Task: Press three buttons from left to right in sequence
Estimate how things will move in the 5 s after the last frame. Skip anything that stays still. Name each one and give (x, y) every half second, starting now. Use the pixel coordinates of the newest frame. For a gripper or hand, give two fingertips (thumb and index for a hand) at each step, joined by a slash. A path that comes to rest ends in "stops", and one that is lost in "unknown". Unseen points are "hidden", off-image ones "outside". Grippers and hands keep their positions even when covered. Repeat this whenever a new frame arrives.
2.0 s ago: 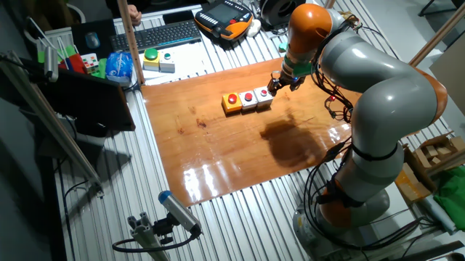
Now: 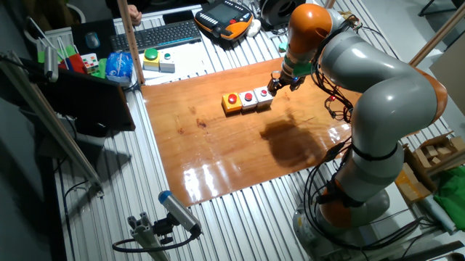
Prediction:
robot gripper: (273, 95)/(292, 91) (273, 95)/(292, 91) (273, 95)/(292, 91) (274, 95)/(292, 91) (276, 96)/(289, 92) (280, 96)/(286, 93) (281, 96)/(284, 94) (281, 96)/(284, 94) (280, 94)/(282, 93) (276, 90)/(278, 89) (268, 88)/(270, 87)

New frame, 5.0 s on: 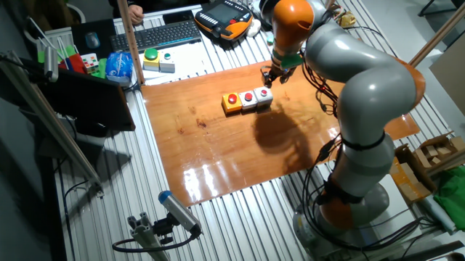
robot gripper: (268, 88)/(270, 87) (265, 86)/(267, 85) (264, 87)/(266, 87) (263, 90)/(265, 89) (262, 92)/(264, 92) (262, 93)/(264, 92) (262, 94)/(264, 93) (263, 93)/(265, 92) (263, 91)/(265, 90) (259, 87)/(261, 86) (259, 89)/(261, 88)

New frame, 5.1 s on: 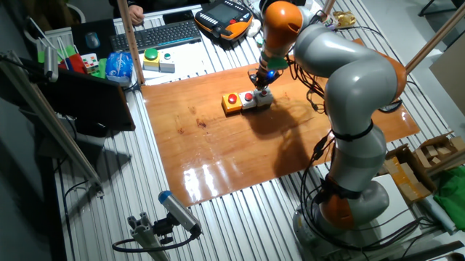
robot gripper: (259, 89)/(261, 88) (259, 91)/(261, 90) (260, 90)/(262, 90) (257, 90)/(260, 90) (249, 93)/(251, 93) (247, 96)/(250, 95) (247, 97)/(249, 96) (246, 97)/(248, 96) (245, 96)/(248, 96) (241, 93)/(243, 92) (236, 95)/(238, 94)

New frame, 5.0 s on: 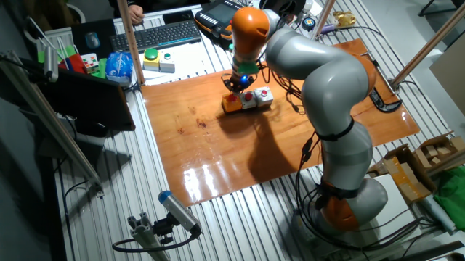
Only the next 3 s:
robot gripper: (236, 95)/(238, 94) (232, 99)/(234, 98) (233, 98)/(235, 98) (234, 98)/(236, 97) (245, 94)/(247, 93) (259, 91)/(261, 90) (267, 90)/(270, 89)
person's hand: (143, 15)/(140, 19) (143, 15)/(140, 19) (143, 15)/(140, 19) (143, 15)/(140, 19) (143, 15)/(140, 19) (153, 13)/(152, 19) (168, 10)/(169, 19)

